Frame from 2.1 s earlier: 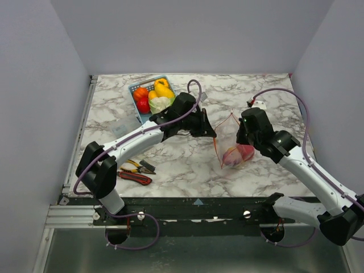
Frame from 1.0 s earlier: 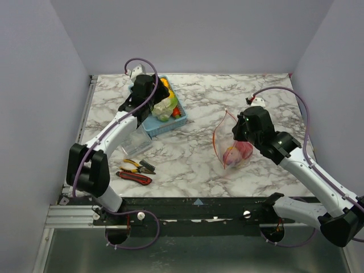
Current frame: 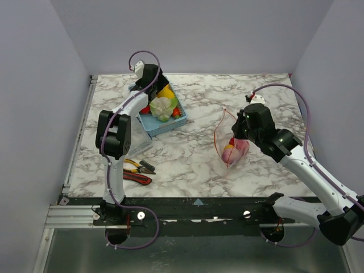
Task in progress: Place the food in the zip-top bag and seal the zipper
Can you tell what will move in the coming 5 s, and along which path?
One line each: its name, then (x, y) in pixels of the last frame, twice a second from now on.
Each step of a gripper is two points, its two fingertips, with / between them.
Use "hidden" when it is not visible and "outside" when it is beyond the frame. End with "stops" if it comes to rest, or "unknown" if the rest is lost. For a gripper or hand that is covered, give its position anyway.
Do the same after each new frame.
clear zip-top bag: (230, 140) (230, 140) (225, 140) (220, 141) (217, 142) (212, 142) (211, 142) (211, 141) (226, 139) (237, 140) (236, 144)
long yellow squash: (164, 92) (166, 93) (159, 81) (164, 84) (194, 124) (209, 140) (209, 140) (210, 138) (223, 134) (234, 133) (233, 137)
robot's left gripper: (154, 89)/(164, 81) (158, 91)/(163, 86) (150, 78)/(157, 72) (146, 76)/(153, 72) (193, 115)/(198, 125) (208, 129)/(211, 141) (204, 121)/(215, 143) (200, 119)/(211, 141) (179, 111)/(193, 121) (160, 113)/(174, 113) (145, 109)/(159, 101)
robot's right gripper: (233, 127)/(233, 127) (233, 127)/(233, 127) (233, 127)/(233, 127) (222, 130)/(222, 130) (218, 131)/(218, 131) (214, 130)/(214, 130) (215, 130)/(215, 130) (218, 128)/(218, 128) (234, 125)/(234, 125) (251, 123)/(251, 123) (238, 130)/(238, 130)

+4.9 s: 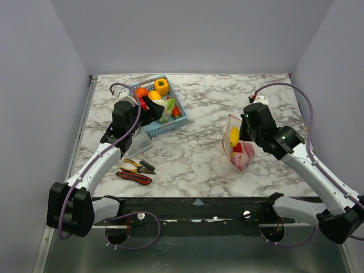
clear zip-top bag: (237, 144) (234, 144) (233, 143) (232, 143) stops
small orange pumpkin: (140, 94) hidden hidden hidden hidden hidden hidden (148, 94) stops
robot's left gripper: (149, 112)/(163, 107) (147, 88)/(160, 80) (151, 81)/(162, 72) (152, 85)/(162, 75) (154, 88)/(162, 76) (155, 87)/(159, 79) (157, 88)/(157, 87) (153, 89)/(153, 89) (146, 101)/(152, 94) (144, 108)/(148, 94) (146, 113)/(145, 96)
robot's right gripper: (241, 130)/(241, 130) (236, 130)/(236, 130) (233, 128)/(233, 128) (231, 129)/(231, 129) (229, 129)/(229, 129) stops

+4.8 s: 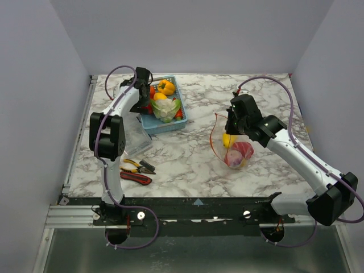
clear zip-top bag: (230, 143) (230, 143) (230, 143) (229, 143) (227, 143) (228, 144) (227, 146) (222, 146) (219, 147) stops
blue plastic basket: (161, 105) (160, 105) (159, 105) (155, 105) (151, 106) stops
long yellow squash: (229, 140) (229, 140) (229, 140) (226, 138) (224, 137) (222, 138) (221, 138) (217, 139) (215, 139) (214, 140) (213, 141)
red apple: (147, 107) (147, 106) (146, 106) (144, 105) (141, 102) (174, 94) (214, 143) (215, 142) (215, 142) (215, 145) (218, 147)
yellow lemon: (160, 98) (159, 98) (157, 97) (154, 101) (151, 105) (150, 110) (152, 109) (152, 109) (152, 109) (152, 109) hidden
orange carrot: (177, 110) (177, 110) (176, 107) (170, 106) (166, 104) stops
yellow bell pepper: (166, 87) (166, 87) (163, 86) (155, 89) (150, 92) stops
small orange pumpkin: (148, 92) (147, 92) (146, 93) hidden hidden hidden (134, 97) stops
robot's left gripper: (145, 110)/(146, 95) (147, 114)/(144, 98) (146, 114)/(143, 101) (143, 120)/(144, 106) (136, 107)/(142, 93) (170, 99)/(178, 92) (209, 136)/(211, 148) (209, 140)/(218, 148) (205, 141)/(216, 145) (205, 140)/(218, 144) (202, 135)/(216, 139)
robot's right gripper: (226, 127)/(226, 127) (226, 127)/(226, 127) (226, 127)/(226, 127) (227, 127)/(227, 127) (229, 127)/(229, 127) (230, 129)/(230, 129) (227, 129)/(227, 129) (226, 130)/(226, 130) (222, 131)/(222, 131) stops

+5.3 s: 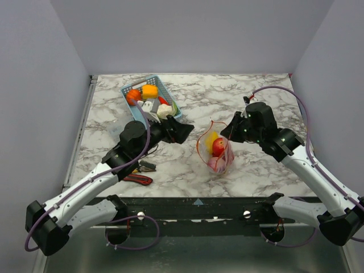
yellow lemon: hidden (152, 109) (152, 109) (152, 109) (152, 108) (148, 104) (151, 105) (172, 118) (199, 137) (211, 143) (213, 150)
robot's left gripper: (177, 122)/(193, 125) (138, 115)/(153, 105) (144, 102)/(150, 85) (146, 115)/(147, 98) (151, 117)/(150, 102) (144, 115)/(145, 105) (139, 104)/(144, 93) (171, 111)/(176, 109) (199, 133)/(204, 140) (207, 137)/(215, 143) (207, 137)/(220, 144)

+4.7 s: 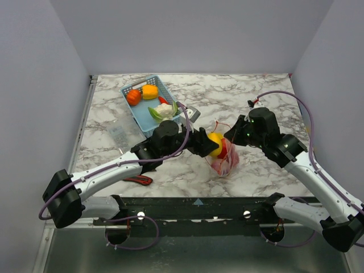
clear zip-top bag: (222, 150) (222, 150) (226, 144) (230, 145) (233, 151) (233, 151) (231, 151) stops
long yellow squash: (217, 143) (218, 142) (222, 135) (226, 135) (229, 142) (228, 142) (226, 141) stops
red apple: (225, 147) (226, 146) (232, 140) (236, 140) (237, 146) (237, 146) (236, 145) stops
yellow lemon: (214, 144) (213, 153) (219, 147) (224, 148) (226, 154) (226, 154) (224, 153) stops
orange carrot: (166, 104) (166, 104) (166, 104) (166, 104) (166, 104) (166, 104) (169, 104) (169, 104) (170, 107) (170, 111) (171, 112)
white cauliflower with leaves: (163, 112) (163, 112) (163, 112) (163, 112) (163, 112) (165, 112) (155, 108) (150, 108) hidden hidden (151, 118)
robot's left gripper: (208, 138)/(219, 144) (205, 134)/(218, 142) (189, 129)/(203, 134) (174, 126)/(190, 126) (160, 110)/(176, 106) (161, 108)/(175, 104) (143, 105)/(157, 97) (158, 100)/(171, 93) (164, 113)/(173, 101) (163, 128)/(173, 116) (168, 118)/(175, 107)
robot's right gripper: (225, 134)/(225, 134) (225, 134)/(225, 134) (228, 133)/(228, 133) (243, 124)/(243, 124) (238, 133)/(238, 133) stops

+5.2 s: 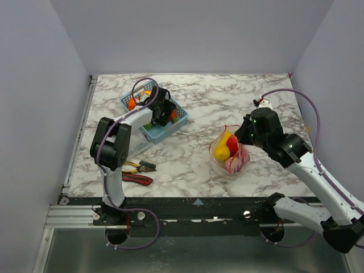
clear zip-top bag: (230, 150) (228, 150) (226, 148) (227, 147) stops
long yellow squash: (225, 140) (223, 139) (222, 139) (223, 137) (224, 134) stops
red apple: (234, 144) (232, 143) (232, 143) (233, 141) (233, 139) stops
yellow lemon: (222, 152) (220, 152) (218, 151) (219, 149) (220, 146) stops
orange carrot: (171, 112) (172, 111) (172, 111) (172, 112) (173, 112) (173, 112) (174, 115) (176, 118) hidden (181, 112) (188, 103)
white cauliflower with leaves: (151, 118) (151, 118) (151, 118) (151, 118) (151, 118) (151, 118) hidden (155, 123) stops
robot's left gripper: (169, 120)/(175, 109) (169, 117)/(174, 108) (169, 116)/(172, 111) (168, 121)/(172, 110) (169, 120)/(173, 109) (170, 116)/(172, 112) (174, 126)/(178, 120) (179, 125)/(185, 117) (181, 126)/(183, 123) (179, 117)/(181, 114) (186, 115)/(188, 113)
robot's right gripper: (236, 133)/(236, 133) (235, 132)/(235, 132) (236, 131)/(236, 131) (236, 130)/(236, 130) (236, 128)/(236, 128) stops

